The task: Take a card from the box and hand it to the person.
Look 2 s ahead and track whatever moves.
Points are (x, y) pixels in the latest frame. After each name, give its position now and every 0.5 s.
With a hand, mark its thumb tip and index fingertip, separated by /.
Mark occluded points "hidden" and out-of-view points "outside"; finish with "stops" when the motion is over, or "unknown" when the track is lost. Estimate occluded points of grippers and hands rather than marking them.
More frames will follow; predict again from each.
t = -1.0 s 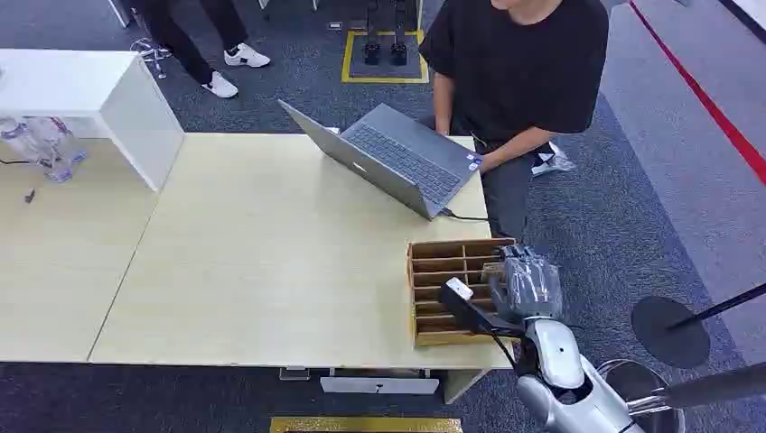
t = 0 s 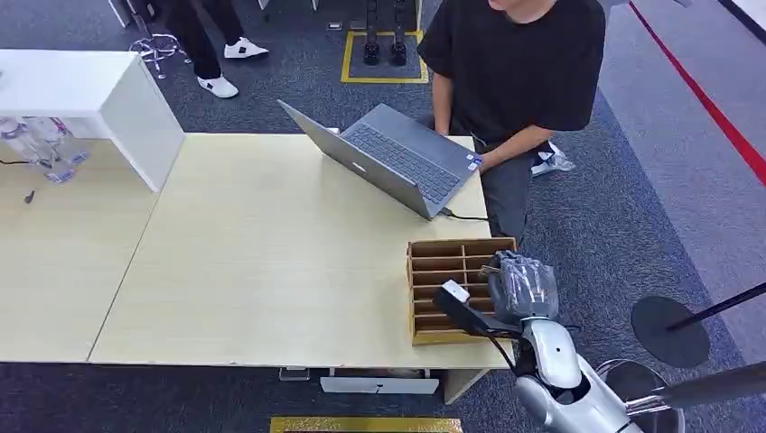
small thin card: (497, 270) (499, 257) (502, 243) (511, 221) (529, 188)
five-fingered robot hand: (492, 274)/(497, 261) (494, 261)/(498, 248) (497, 247)/(499, 235) (507, 226)/(510, 214) (531, 194)/(537, 182)
human hand on the right: (468, 161)/(461, 173) (468, 161)/(461, 173) (468, 161)/(461, 173) (487, 164)/(477, 180) (534, 171)/(517, 196)

